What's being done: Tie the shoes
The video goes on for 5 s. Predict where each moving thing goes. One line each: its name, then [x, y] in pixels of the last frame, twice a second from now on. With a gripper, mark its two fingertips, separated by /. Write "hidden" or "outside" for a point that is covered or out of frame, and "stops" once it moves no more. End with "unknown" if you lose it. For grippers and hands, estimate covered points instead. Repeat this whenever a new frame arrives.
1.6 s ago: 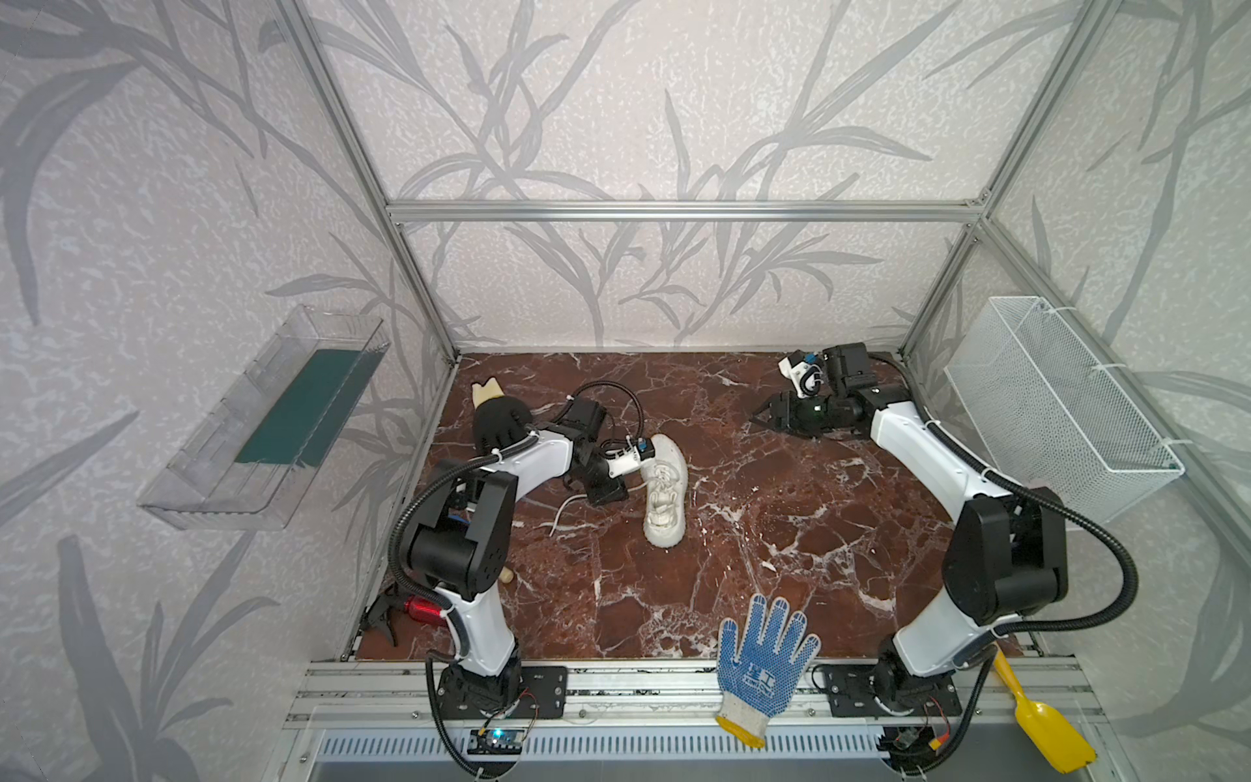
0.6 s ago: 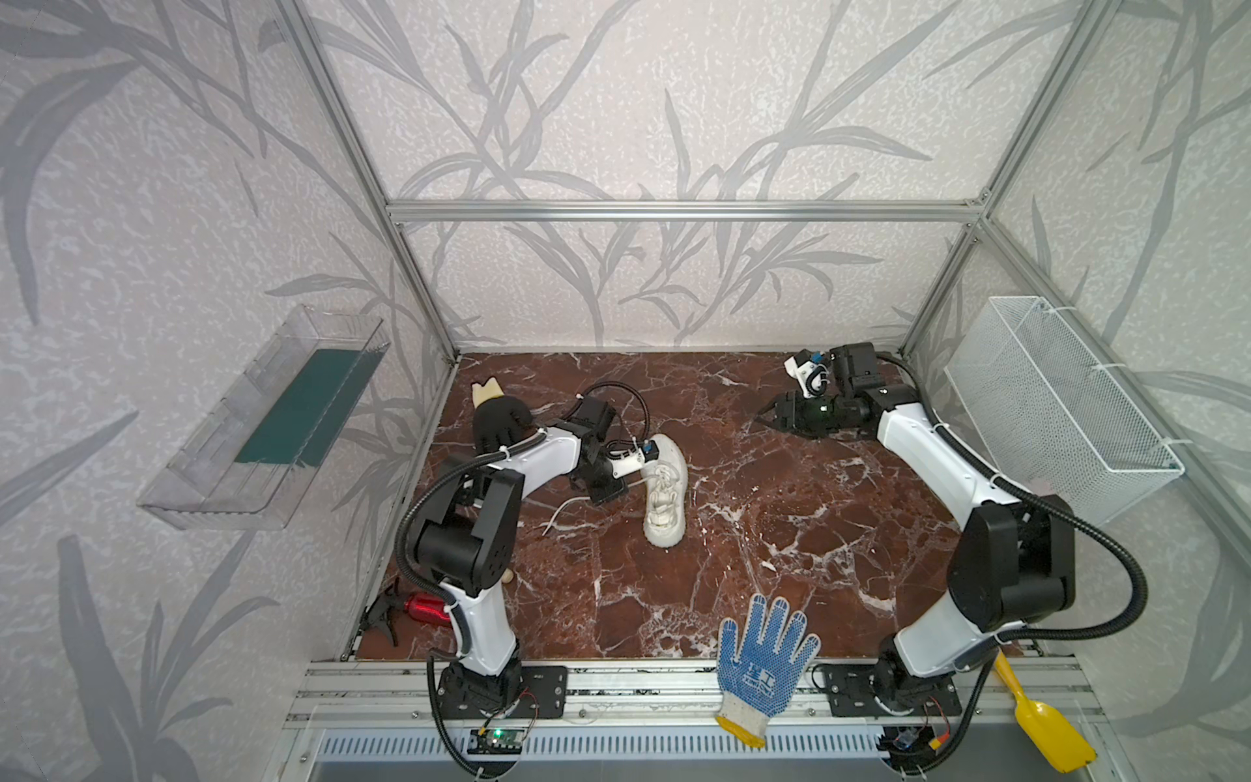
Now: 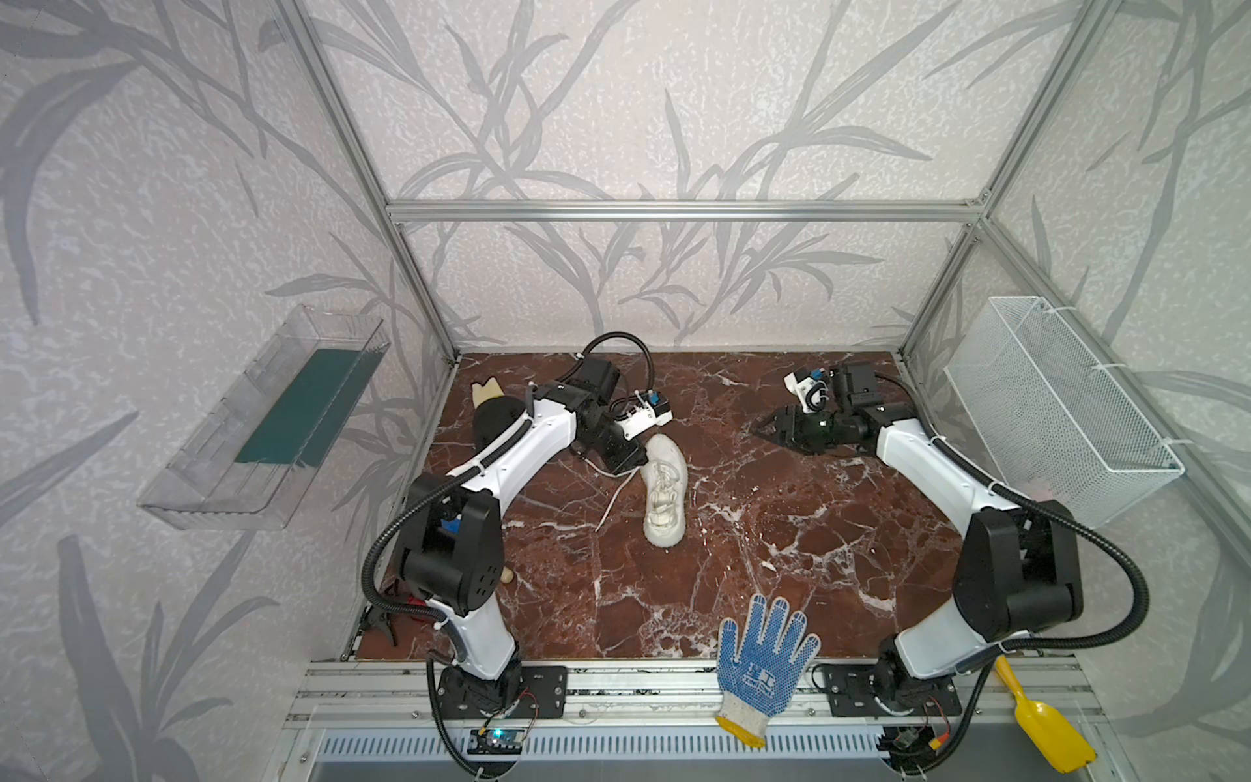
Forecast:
robot's left gripper: [647, 463]/[647, 463] [670, 452]/[670, 452] [680, 443]/[680, 443] [679, 453]/[679, 453] [675, 448]/[681, 452] [670, 448]/[681, 454] [662, 432]/[673, 441] [633, 452]/[639, 462] [633, 460]/[636, 470] [637, 465]/[641, 475] [639, 472]/[639, 472]
robot's right gripper: [753, 431]/[769, 438] [738, 437]/[752, 444] [734, 443]/[748, 451] [726, 452]/[740, 459] [708, 463]/[722, 471] [700, 460]/[712, 468] [700, 460]/[712, 468] [701, 464]/[714, 471] [703, 467]/[716, 474] stops

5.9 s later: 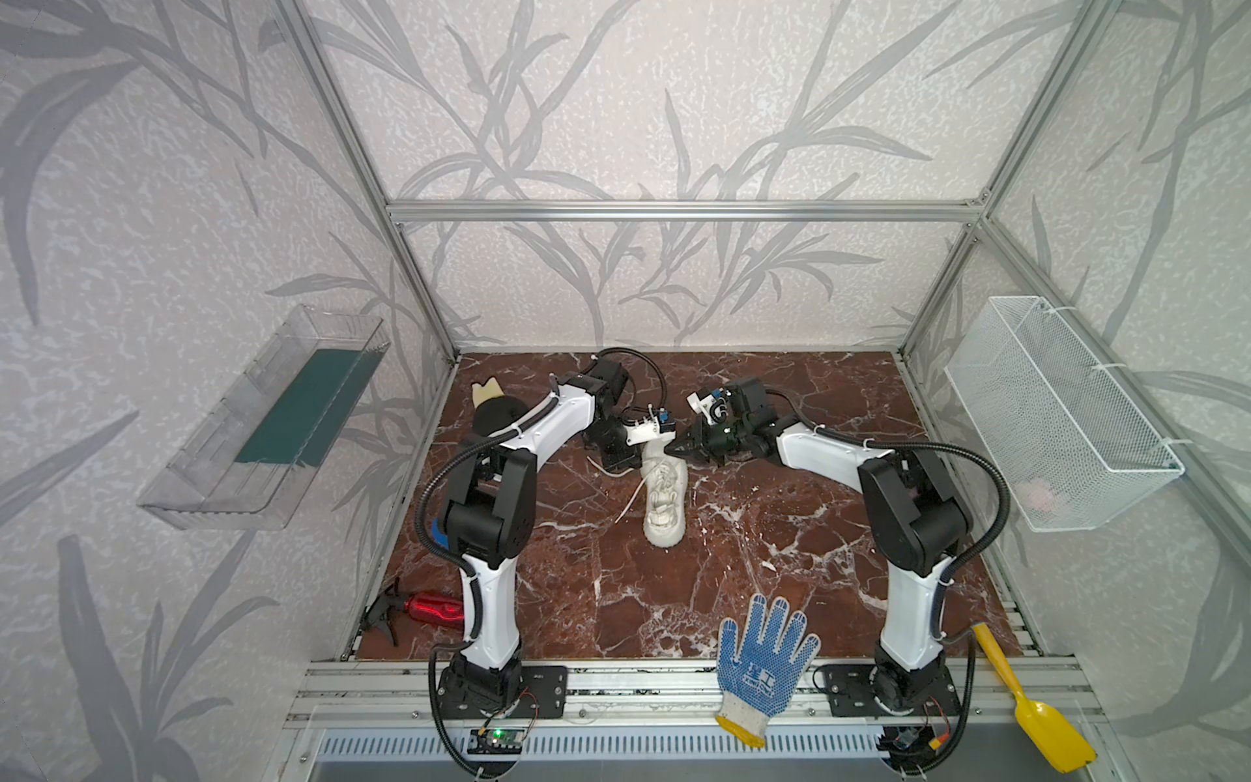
robot's left gripper: [641, 467]/[641, 467] [643, 470]/[643, 470] [645, 474]/[645, 474] [651, 475]/[651, 475] [656, 478]/[656, 478] [658, 481]/[658, 481] stops
robot's right gripper: [665, 450]/[666, 451] [663, 464]/[664, 464] [668, 462]/[672, 465] [692, 483]/[693, 484] [682, 488]/[682, 488] [672, 485]/[673, 485] stops

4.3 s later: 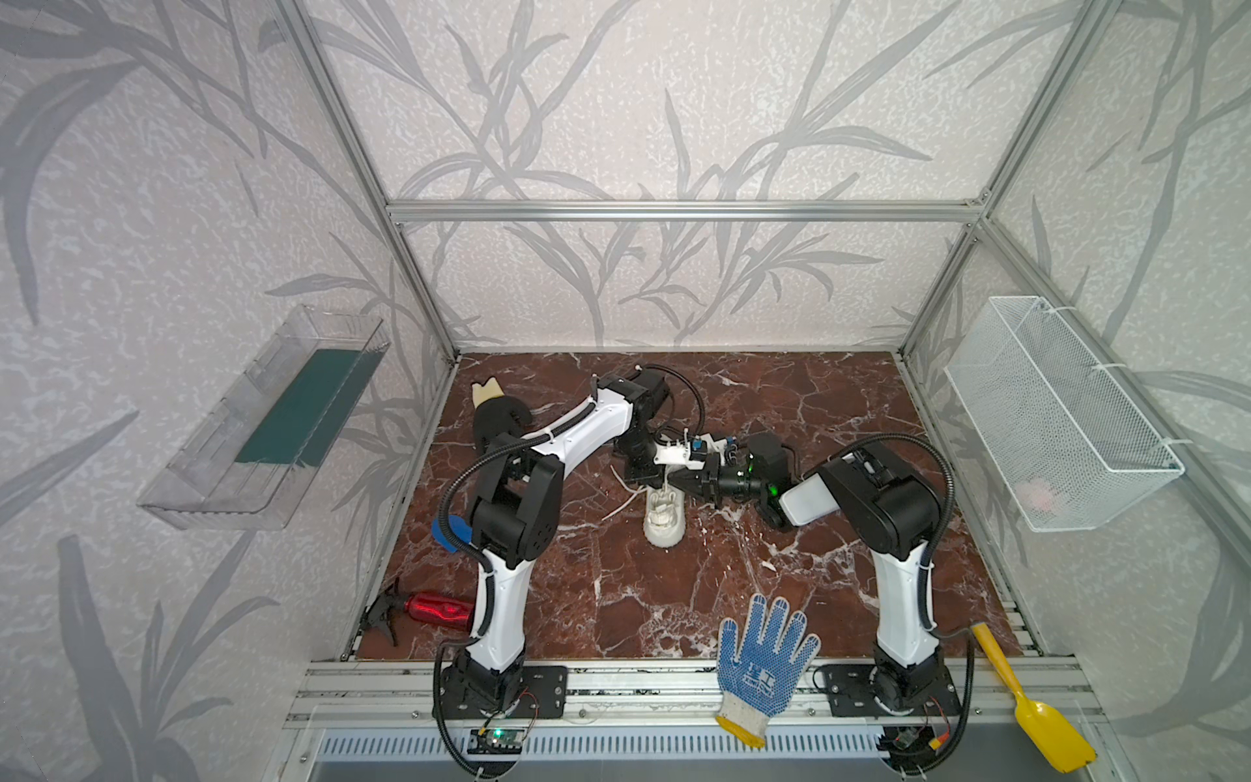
robot's left gripper: [661, 488]/[661, 488] [663, 489]/[663, 489] [664, 488]/[664, 488] [663, 485]/[664, 490] [654, 463]/[659, 477] [661, 443]/[672, 462] [669, 445]/[684, 462] [676, 452]/[687, 464] [684, 456]/[684, 456] [678, 450]/[678, 450] [669, 451]/[669, 451]

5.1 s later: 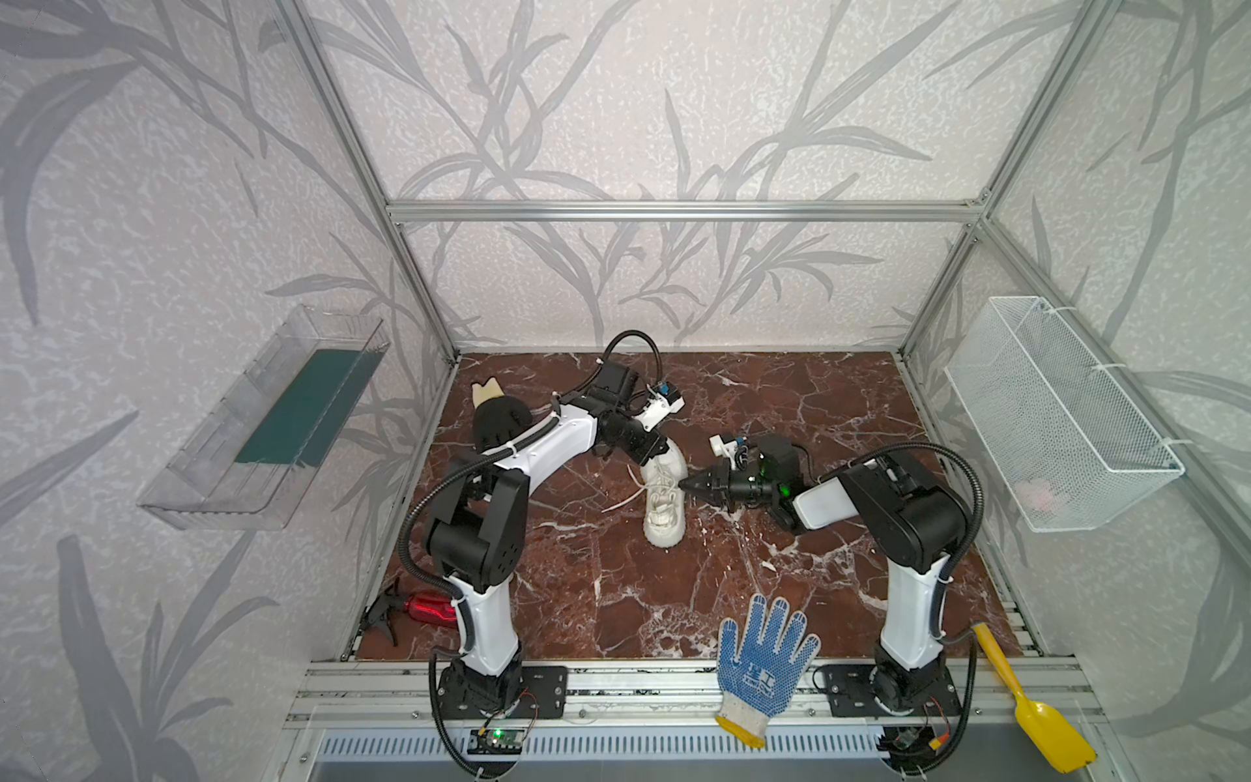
robot's right gripper: [680, 485]/[680, 485] [692, 489]/[692, 489] [701, 494]/[701, 494] [700, 496]/[705, 503] [702, 469]/[710, 466] [694, 501]/[702, 494] [691, 495]/[699, 488] [686, 494]/[694, 487] [673, 491]/[680, 483] stops

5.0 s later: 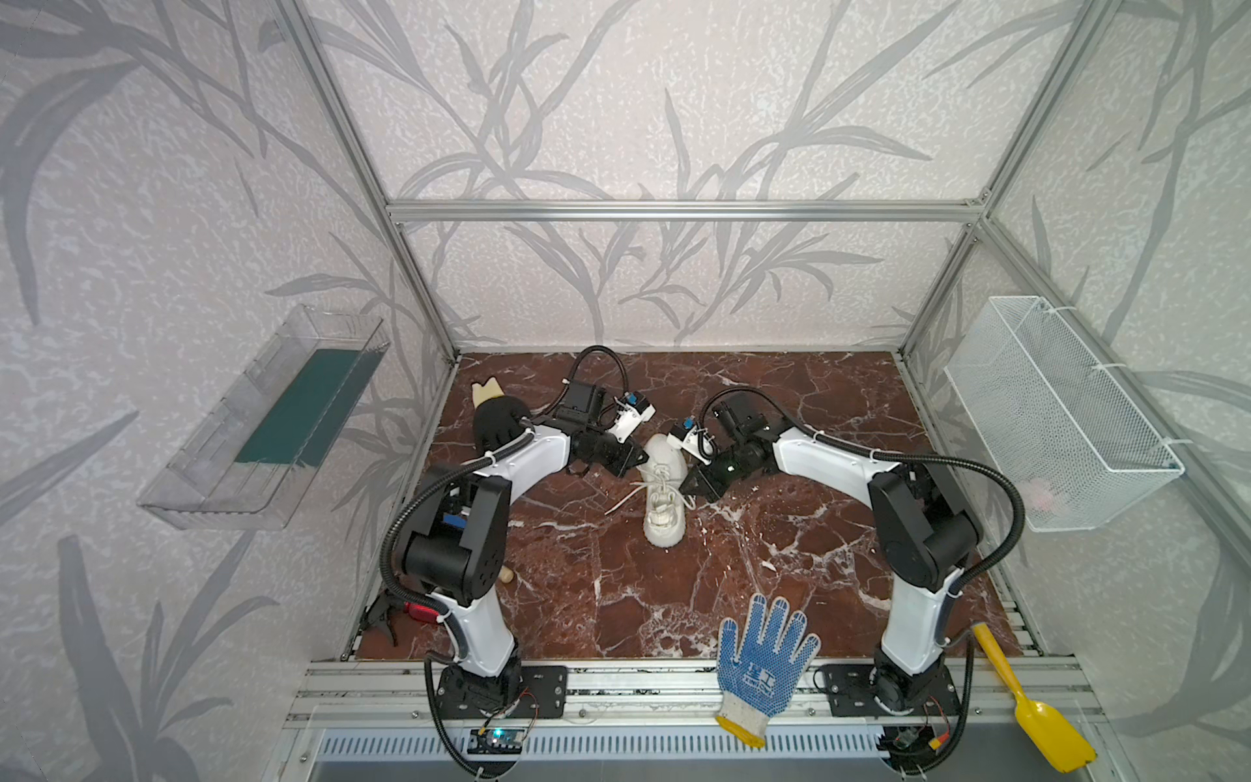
robot's right gripper: [680, 492]/[681, 492] [693, 498]/[694, 498] [701, 503]/[702, 503] [706, 499]/[707, 499] [687, 506]/[692, 502] [675, 491]/[680, 487] [676, 491]/[676, 491] [684, 489]/[684, 488] stops

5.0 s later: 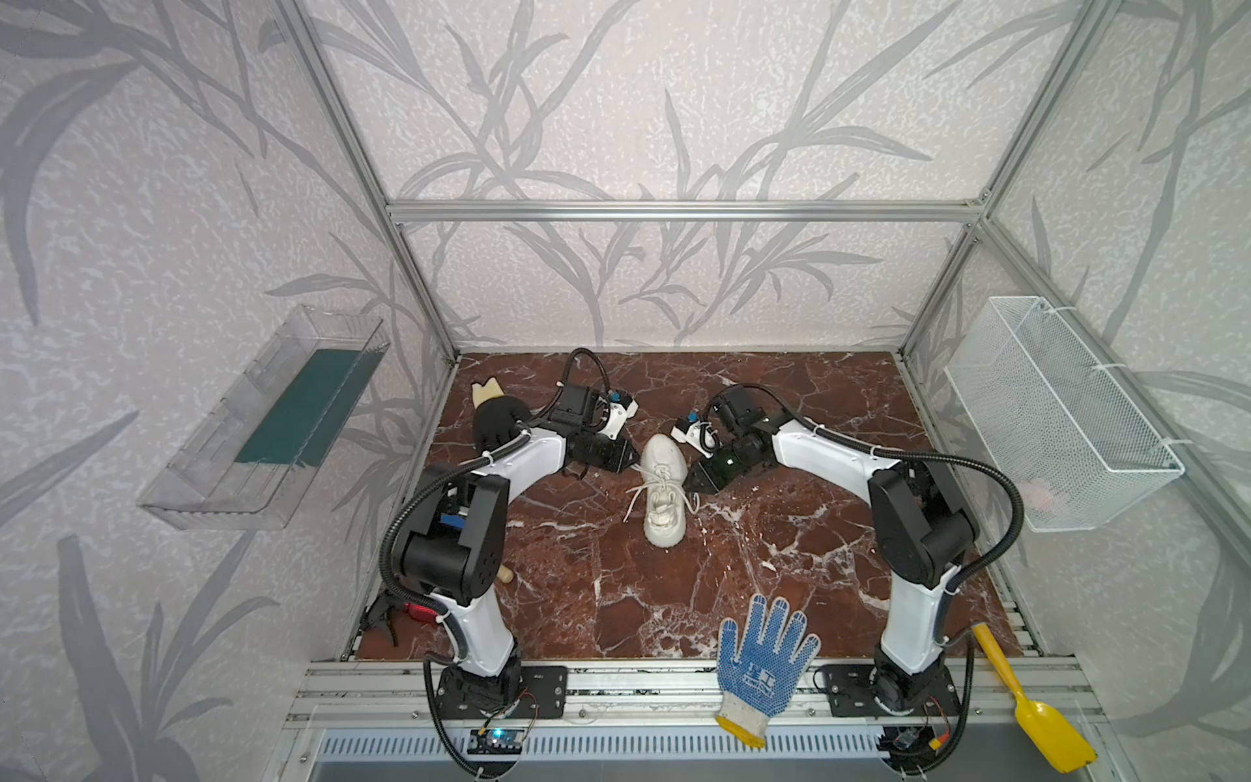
robot's left gripper: [633, 456]/[638, 458] [614, 447]/[635, 452] [610, 506]/[630, 510] [614, 509]/[633, 513] [617, 512]/[630, 516] [625, 513]/[625, 513] [622, 510]/[622, 510] [620, 492]/[621, 492] [612, 503]/[628, 508] [621, 503]/[637, 508] [630, 502]/[633, 504]
robot's right gripper: [685, 488]/[689, 485] [687, 490]/[698, 482] [694, 481]/[706, 473] [694, 472]/[707, 464] [692, 465]/[704, 457] [673, 457]/[685, 452] [664, 456]/[675, 452] [663, 456]/[674, 453] [646, 459]/[657, 454] stops

